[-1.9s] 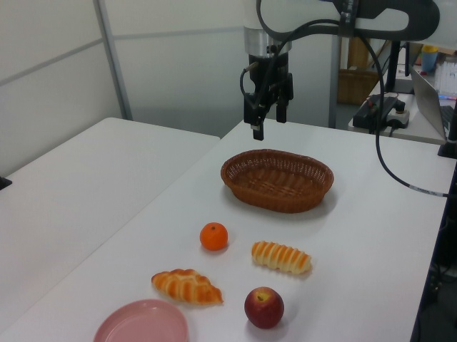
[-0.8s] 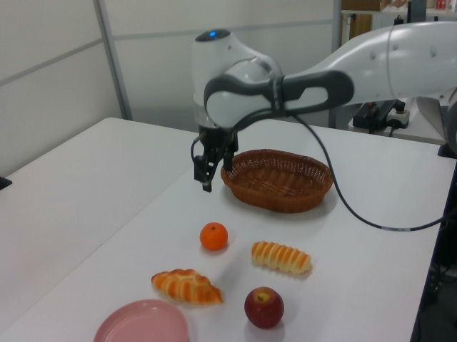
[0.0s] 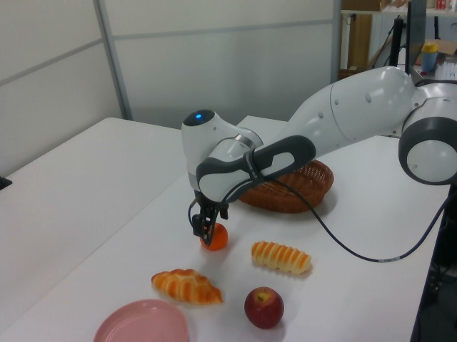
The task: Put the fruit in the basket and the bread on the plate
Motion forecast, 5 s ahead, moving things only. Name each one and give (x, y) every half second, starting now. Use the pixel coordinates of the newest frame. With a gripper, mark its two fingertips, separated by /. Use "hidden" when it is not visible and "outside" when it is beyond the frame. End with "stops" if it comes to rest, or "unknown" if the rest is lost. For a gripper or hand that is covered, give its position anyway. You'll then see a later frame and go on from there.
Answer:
orange: (214, 237) (216, 235) (216, 226) (232, 167) (256, 167) (251, 182) (260, 187) (268, 190) (272, 190) (272, 190) hidden
gripper: (225, 219)/(208, 241) (227, 225)/(213, 244) (227, 217)/(213, 234) (244, 161)/(226, 173) (266, 162)/(249, 172) (262, 163)/(242, 176) (252, 168)/(231, 182) (280, 199)/(262, 217) (282, 236)/(267, 256) (282, 244)/(271, 269) (284, 246)/(276, 263)

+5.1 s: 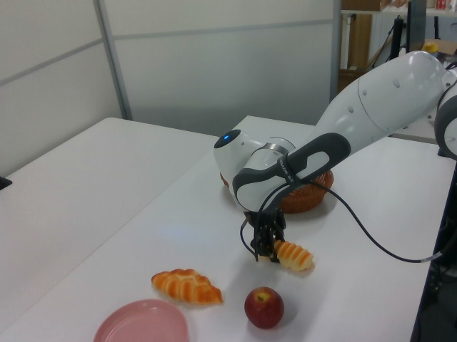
striped bread roll: (284, 254) (247, 242) (184, 302) (157, 324) (153, 328) (151, 334) stops
gripper: (284, 248)/(276, 261) (242, 238)/(238, 244) (183, 292)/(179, 297) (151, 318)/(146, 323) (157, 311)/(138, 334) (176, 277)/(147, 308) (238, 231)/(219, 261) (277, 229)/(263, 253) (267, 260)/(253, 289) (267, 277)/(255, 310) (273, 292)/(263, 327)

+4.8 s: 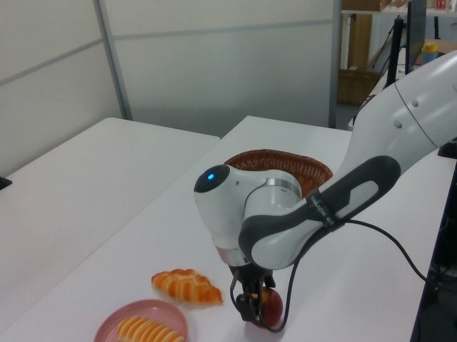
red apple: (264, 308) (261, 306) (248, 224) (243, 173) (253, 164) (261, 170) (260, 176) hidden (258, 176) stops
golden croissant: (187, 287) (187, 287) (187, 287) (187, 287) (187, 287) (187, 287) (187, 287) (187, 287) (187, 286) (185, 281) (174, 280)
gripper: (271, 288)/(260, 323) (270, 293)/(261, 325) (252, 223)/(234, 244) (256, 154)/(235, 166) (269, 156)/(249, 166) (270, 165)/(250, 178) (227, 168)/(205, 181) (194, 242)/(170, 263) (203, 275)/(181, 300) (203, 283)/(188, 302) (188, 267)/(182, 274)

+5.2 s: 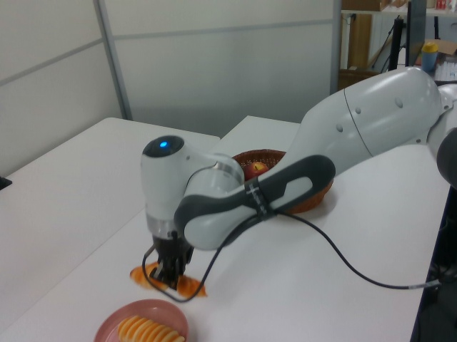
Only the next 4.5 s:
golden croissant: (167, 281) (164, 308) stops
gripper: (178, 284)/(174, 289) (178, 305)/(166, 320) (179, 290)/(156, 321) (186, 232)/(158, 256) (274, 145)/(249, 158) (285, 143)/(262, 159) (284, 142)/(261, 159) (286, 138)/(263, 155) (283, 137)/(259, 153) unknown

